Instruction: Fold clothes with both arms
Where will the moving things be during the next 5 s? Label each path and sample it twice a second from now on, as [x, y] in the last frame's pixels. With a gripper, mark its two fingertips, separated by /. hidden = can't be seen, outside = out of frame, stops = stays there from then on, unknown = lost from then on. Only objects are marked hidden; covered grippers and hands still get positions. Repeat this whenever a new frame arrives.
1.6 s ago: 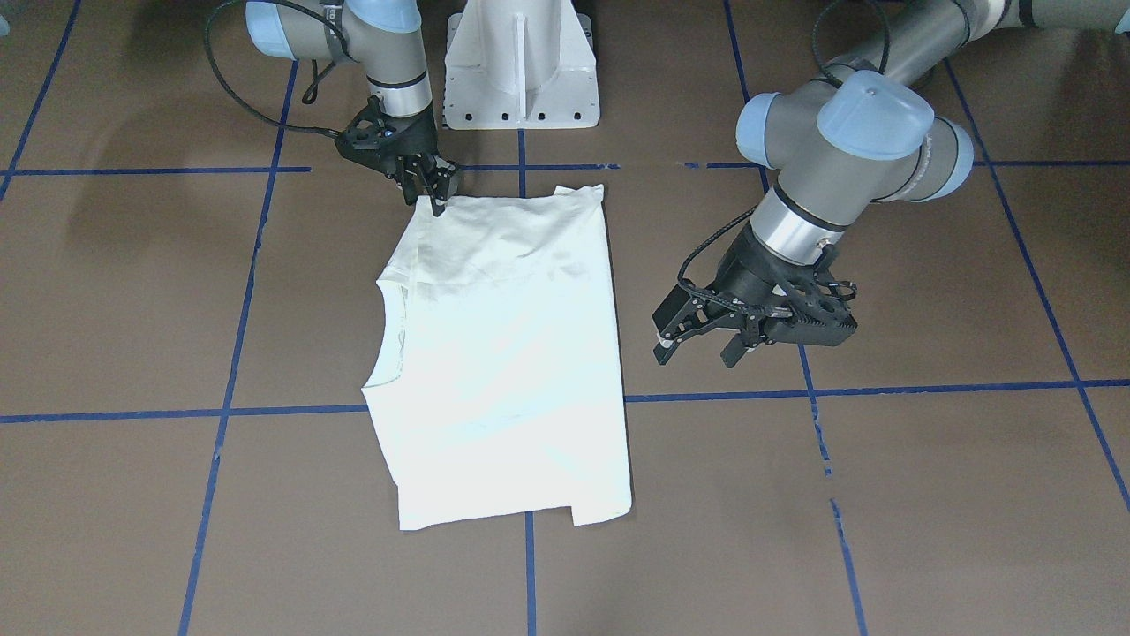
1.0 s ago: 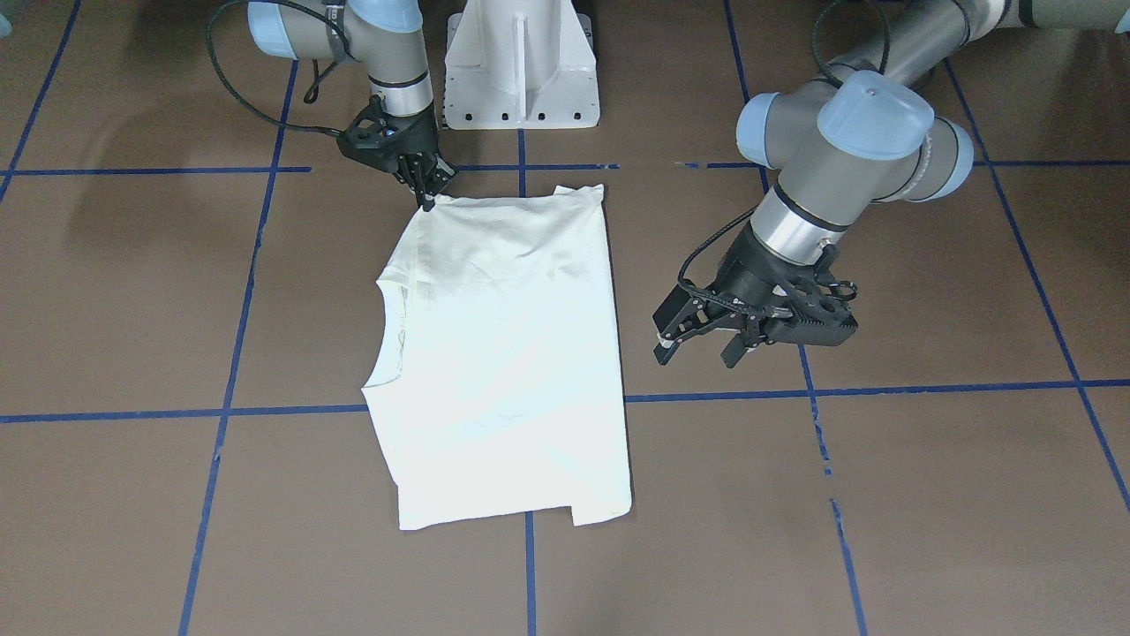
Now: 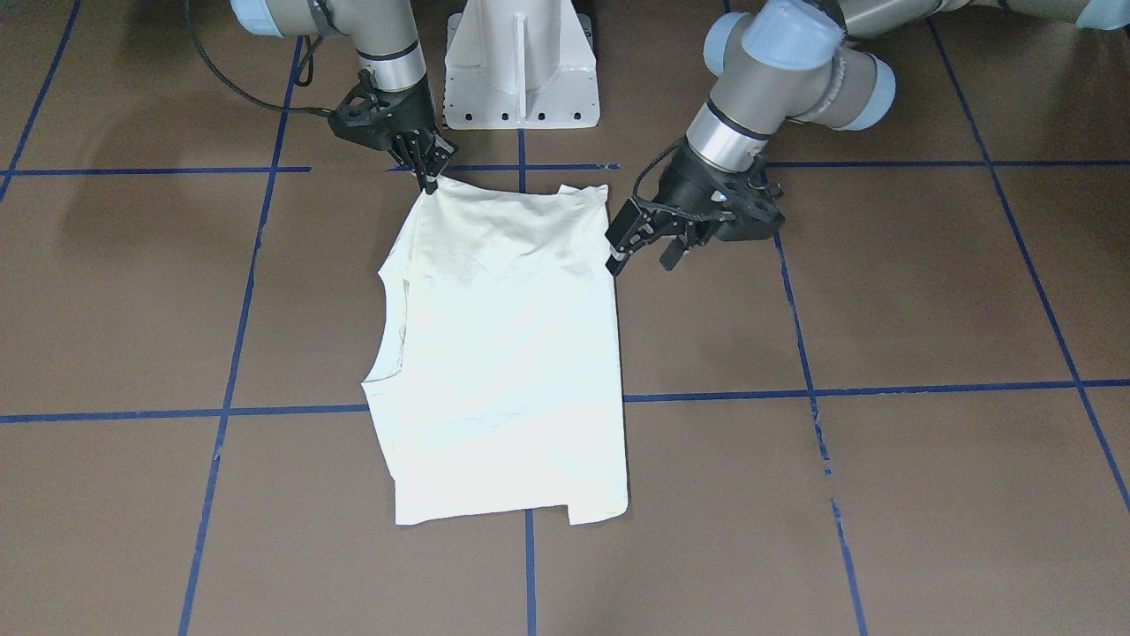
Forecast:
white T-shirt: [501, 353] [501, 352] [502, 347] [502, 336] [503, 324] [502, 313] [501, 302] [504, 337] [505, 362] stops
robot's left gripper: [662, 270]/[612, 274] [619, 207]/[577, 214] [606, 190]/[571, 199] [590, 196]/[585, 197] [591, 163]/[589, 163] [595, 129]/[594, 129] [607, 232]/[605, 232] [612, 314]/[610, 314] [612, 337]/[611, 337] [622, 361]/[620, 361] [639, 404]/[614, 407]
robot's right gripper: [432, 193]/[430, 193] [429, 192]/[427, 192] [426, 194]/[424, 193] [422, 194]/[420, 194] [422, 176]/[420, 175] [411, 147]/[409, 146] [400, 237]/[398, 236] [403, 322]/[400, 321] [397, 354]/[395, 353] [402, 378]/[400, 376] [407, 410]/[390, 402]

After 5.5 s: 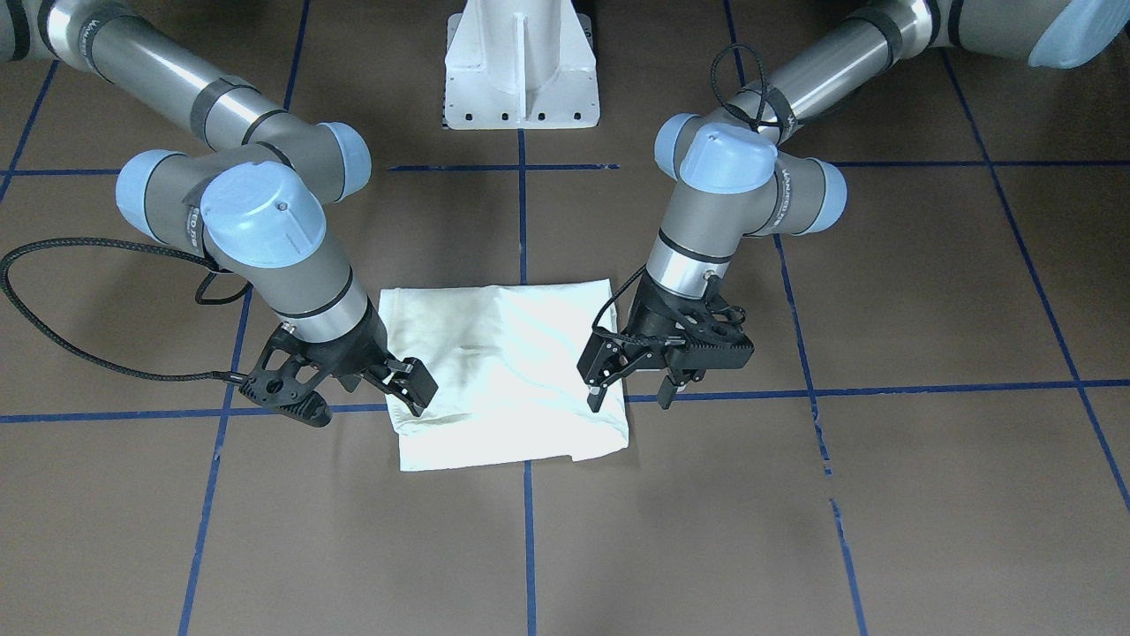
robot's left gripper: [659, 408]/[596, 410] [700, 361]/[639, 357] [624, 323]/[610, 322] [589, 296]/[589, 296] [607, 300]/[606, 300] [627, 292]/[627, 292] [712, 257]/[712, 257] [901, 263]/[901, 263] [1110, 253]/[1107, 252] outside outside
robot's right gripper: [416, 410]/[362, 390] [350, 382]/[299, 365] [267, 356]/[209, 336] [250, 352]/[192, 331] [251, 352]/[193, 331] [255, 349]/[198, 329] [224, 315]/[167, 297] [114, 277]/[48, 265] outside outside outside

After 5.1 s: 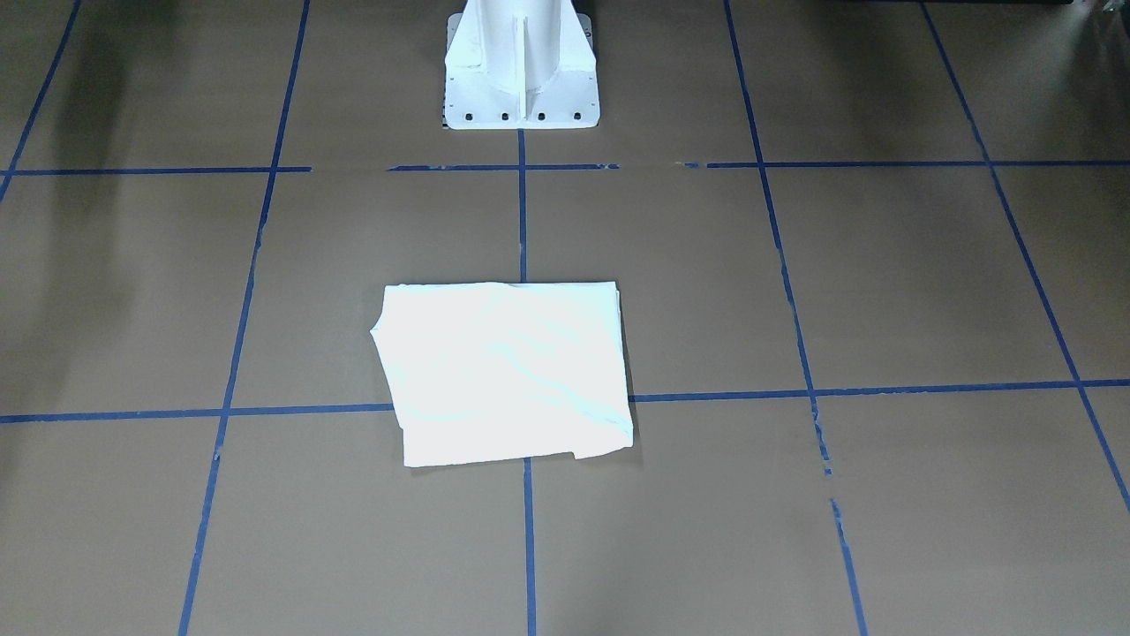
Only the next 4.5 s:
robot's left gripper: outside outside outside outside outside outside/[1116, 196] outside/[1115, 202] outside/[1113, 194] stops

